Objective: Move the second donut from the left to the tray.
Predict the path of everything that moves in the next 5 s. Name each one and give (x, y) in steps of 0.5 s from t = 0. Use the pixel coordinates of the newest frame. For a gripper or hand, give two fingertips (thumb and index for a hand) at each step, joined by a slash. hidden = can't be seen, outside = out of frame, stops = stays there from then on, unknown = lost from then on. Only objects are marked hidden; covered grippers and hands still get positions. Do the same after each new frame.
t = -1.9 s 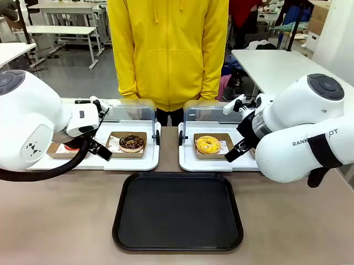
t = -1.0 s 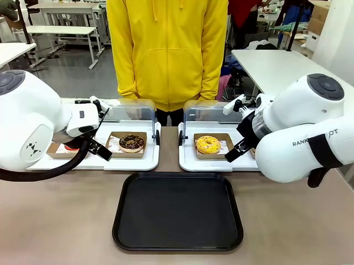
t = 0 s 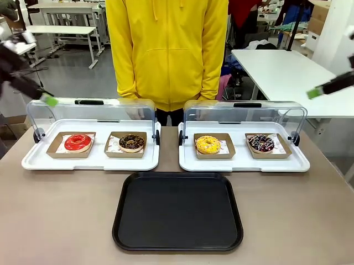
left gripper: (56, 104)/(42, 86) (28, 107)/(23, 92) (1, 110)/(3, 98) (2, 110)/(5, 98) stops
right gripper: (308, 96)/(322, 81) (319, 99)/(326, 85) (330, 102)/(330, 89) stops

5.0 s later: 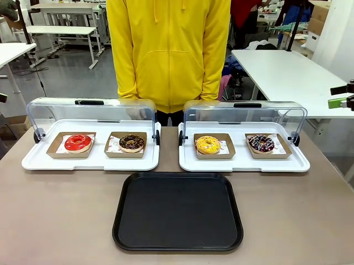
left gripper: (3, 111)/(7, 99) (3, 111)/(7, 99) (3, 111)/(7, 99) (3, 111)/(7, 99) (3, 111)/(7, 99) (3, 111)/(7, 99) (3, 111)/(7, 99) (3, 111)/(7, 99) (23, 112)/(29, 100) (57, 114)/(66, 101) (86, 128)/(94, 113)
human hand on the left: (142, 114)/(138, 120) (142, 114)/(138, 120) (142, 114)/(138, 120) (146, 103)/(142, 110) (135, 88)/(133, 103) (130, 85)/(128, 102) (130, 87)/(128, 104) (128, 87)/(127, 104) (128, 86)/(128, 104) (131, 85)/(128, 103) (132, 85)/(128, 103)
human hand on the right: (197, 115)/(201, 120) (197, 115)/(201, 120) (197, 115)/(201, 120) (197, 115)/(200, 120) (197, 115)/(200, 120) (195, 115)/(198, 120) (188, 112)/(191, 118) (186, 110)/(189, 117) (193, 112)/(196, 119) (202, 114)/(205, 120) (204, 115)/(208, 121)

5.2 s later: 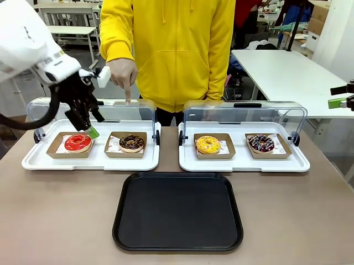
left gripper: (96, 137)/(102, 121) (106, 158)/(111, 140) (107, 160)/(112, 142) (109, 162)/(114, 144) (111, 163)/(116, 145) (112, 164)/(117, 147) (112, 163)/(116, 147) (113, 160)/(116, 148) (113, 158)/(115, 149) (114, 157)/(116, 150) (112, 150)/(113, 143)
human hand on the left: (132, 85)/(128, 103) (131, 85)/(128, 103) (129, 85)/(128, 103) (128, 85)/(128, 103) (126, 84)/(128, 103) (126, 84)/(128, 103) (131, 87)/(132, 103) (138, 89)/(137, 102) (145, 92)/(142, 101) (145, 109)/(141, 116) (145, 114)/(141, 120)

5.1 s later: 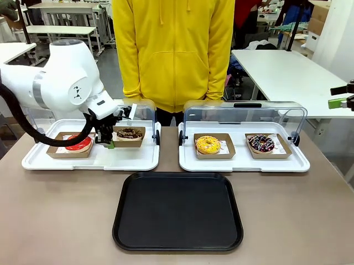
chocolate sprinkle donut in cardboard box: (126, 136) (134, 144) (143, 153) (153, 164) (165, 181) (178, 198) stops
left gripper: (111, 148)/(113, 141) (120, 159)/(121, 151) (129, 169)/(130, 162) (139, 182)/(139, 175) (150, 200)/(151, 192) (161, 217)/(162, 210) (161, 218)/(163, 210) (162, 219)/(165, 210) (161, 219)/(165, 206) (158, 218)/(165, 198) (158, 219)/(165, 199)

